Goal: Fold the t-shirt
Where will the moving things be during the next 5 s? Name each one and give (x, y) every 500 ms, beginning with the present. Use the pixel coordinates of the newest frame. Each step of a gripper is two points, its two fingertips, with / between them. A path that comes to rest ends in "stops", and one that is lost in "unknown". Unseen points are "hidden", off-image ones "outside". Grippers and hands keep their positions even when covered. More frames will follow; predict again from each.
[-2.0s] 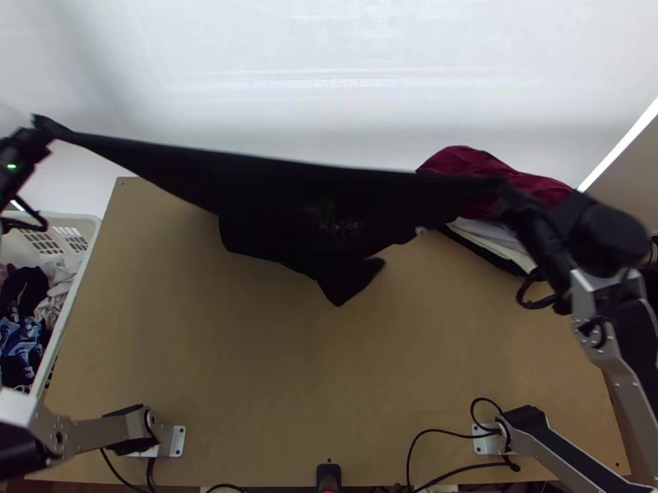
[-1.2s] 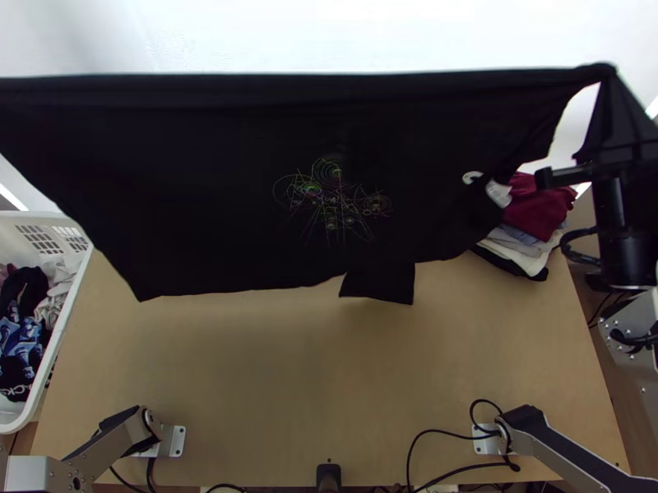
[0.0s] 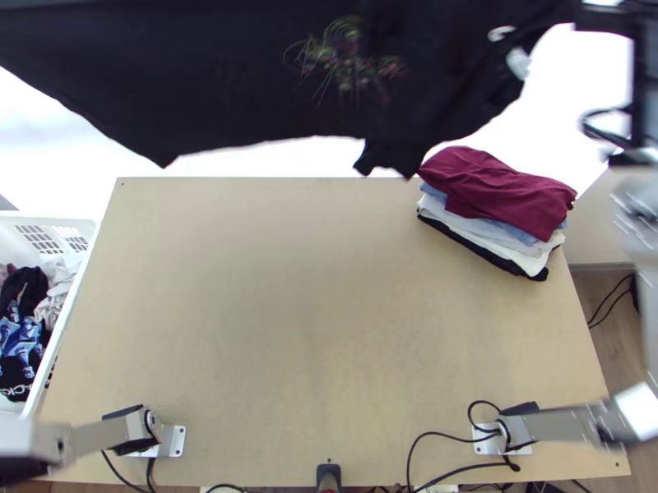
black t-shirt: (283, 46) (344, 195) (315, 310) (301, 318) (313, 300) (312, 292) (316, 287) (315, 294) stops
robot's left gripper: outside outside outside (31, 215)/(69, 192) (96, 207)/(102, 203) (110, 191)/(142, 172) (149, 185)/(149, 185) (150, 182)/(150, 182) (119, 186)/(119, 186) (110, 198)/(110, 198) (108, 201)/(108, 201)
robot's right gripper: outside outside outside (549, 206)/(549, 206) (492, 192)/(492, 192) (471, 172)/(471, 172) (458, 148)/(458, 148) (459, 160)/(459, 160) (483, 225)/(483, 225) (471, 325)/(471, 325) (455, 355)/(455, 355)

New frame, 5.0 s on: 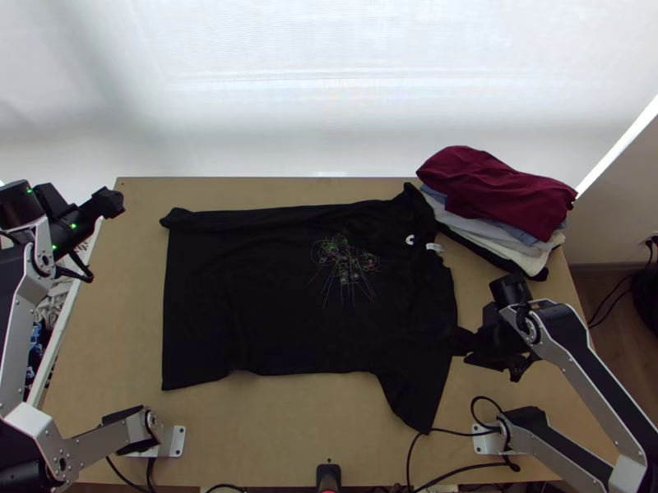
black t-shirt: (315, 296) (315, 296) (315, 296) (315, 296) (315, 296) (315, 296) (315, 296) (315, 295) (314, 287) (305, 243) (306, 165)
robot's left gripper: (108, 201)/(108, 201) (103, 201)/(103, 201) (105, 207)/(105, 207) (122, 236)/(122, 236) (142, 323)/(142, 323) (159, 370)/(159, 370) (165, 387)/(165, 387) (166, 381)/(166, 381) (183, 325)/(183, 325) (162, 234)/(162, 234) (80, 100)/(80, 100)
robot's right gripper: (455, 355)/(455, 355) (454, 366)/(454, 366) (445, 366)/(445, 366) (437, 363)/(437, 363) (436, 363)/(436, 363) (436, 364)/(436, 364) (436, 364)/(436, 364) (436, 364)/(436, 364) (437, 332)/(437, 332) (470, 216)/(470, 216) (508, 86)/(508, 86)

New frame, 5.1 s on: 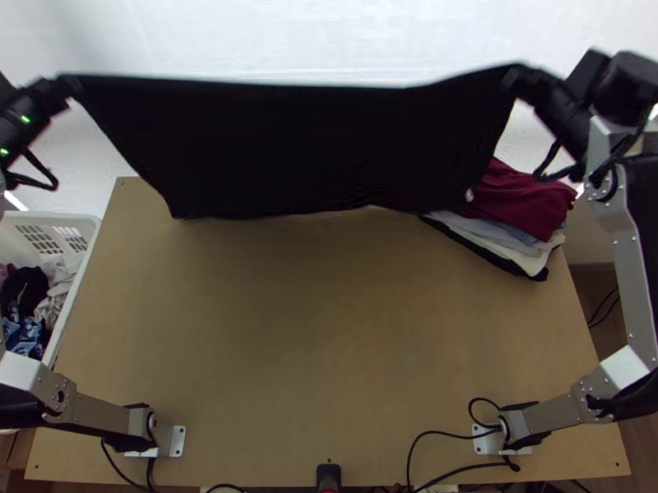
black t-shirt: (306, 149) (319, 67) (350, 224) (323, 324) (301, 344) (304, 326) (306, 309) (308, 307) (309, 316) (310, 324) (311, 331)
robot's left gripper: (59, 72)/(59, 72) outside outside outside (113, 218)/(113, 218) (140, 198)/(140, 198) (146, 181)/(146, 181) (156, 192)/(156, 192) (139, 205)/(143, 202) (153, 246)/(158, 243) (159, 264)/(164, 261)
robot's right gripper: (525, 52)/(525, 52) outside outside (639, 156)/(639, 156) (489, 236)/(489, 236) (473, 187)/(473, 187) (455, 181)/(455, 181) (446, 183)/(446, 183) (447, 206)/(447, 206) (446, 243)/(446, 243) (446, 272)/(446, 272)

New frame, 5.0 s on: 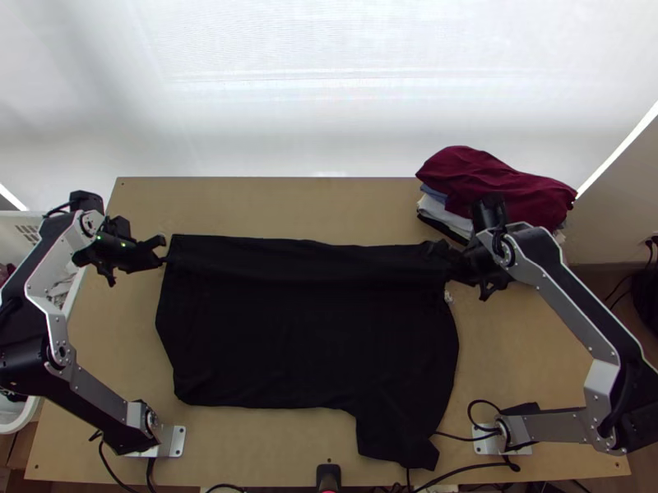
robot's left gripper: (159, 264)/(164, 261) (160, 262)/(160, 262) (147, 250)/(147, 250) (151, 249)/(151, 249) (152, 251)/(152, 251) (152, 252)/(152, 252) (171, 269)/(171, 269) (175, 317)/(175, 317) (193, 356)/(193, 356) (202, 369)/(202, 369) (205, 376)/(205, 376)
robot's right gripper: (446, 272)/(446, 272) (449, 287)/(449, 287) (469, 340)/(469, 340) (463, 387)/(463, 387) (446, 401)/(446, 401) (441, 404)/(441, 404) stops

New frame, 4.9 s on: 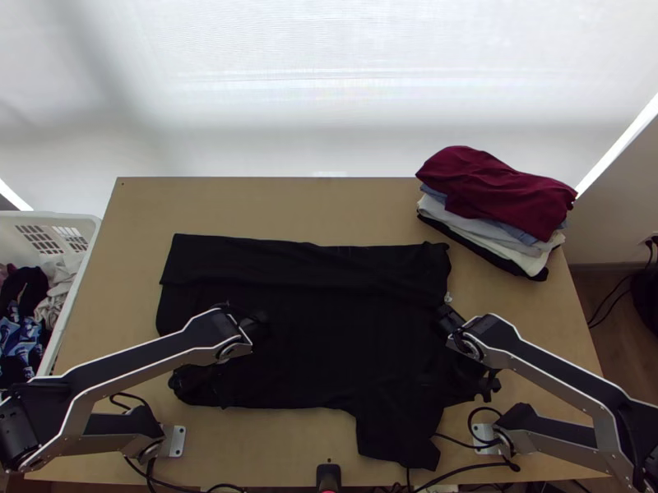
black t-shirt: (311, 331) (311, 330) (312, 330) (313, 325) (313, 317) (312, 308) (307, 293) (305, 283) (304, 275) stops
robot's left gripper: (205, 375)/(205, 375) (206, 371)/(206, 371) (182, 341)/(182, 341) (154, 322)/(161, 323) (114, 322)/(160, 323) (107, 311)/(154, 311) (115, 274)/(159, 272) (129, 232)/(171, 230) (156, 221)/(156, 221) (159, 227)/(159, 227) (132, 210)/(132, 210)
robot's right gripper: (440, 403)/(440, 403) (439, 402)/(439, 402) (441, 393)/(441, 393) (452, 365)/(452, 365) (461, 359)/(461, 359) (460, 330)/(460, 330) (459, 293)/(459, 293) (454, 257)/(454, 257) (446, 229)/(446, 229) (454, 208)/(454, 208) (483, 170)/(483, 170)

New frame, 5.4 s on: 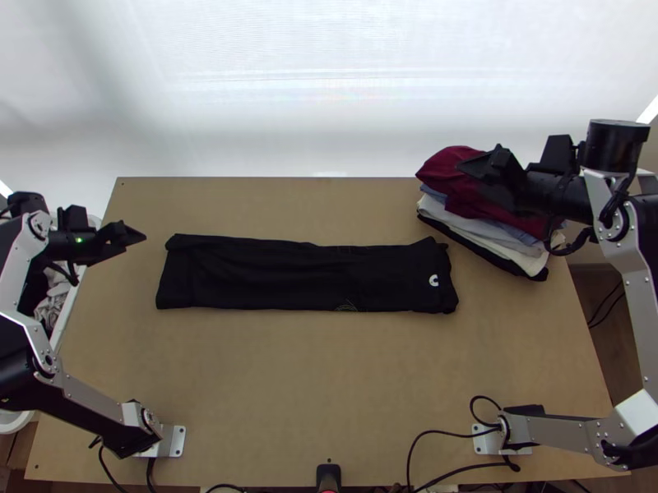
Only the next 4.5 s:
black t-shirt: (305, 275) (305, 275) (305, 275) (305, 275) (298, 275) (253, 276) (247, 272) (280, 270) (298, 268) (307, 268)
robot's left gripper: (137, 242)/(137, 242) (154, 260)/(154, 260) (179, 266)/(179, 266) (188, 263)/(188, 263) (206, 264)/(206, 264) (143, 270)/(143, 270) (159, 246)/(159, 246) (236, 237)/(236, 237) (294, 239)/(294, 239) (321, 239)/(321, 239)
robot's right gripper: (466, 172)/(466, 172) (475, 156)/(475, 156) (479, 143)/(479, 143) (484, 142)/(484, 142) (486, 139)/(486, 139) (489, 138)/(489, 138) (489, 138)/(489, 138) (487, 137)/(487, 137) stops

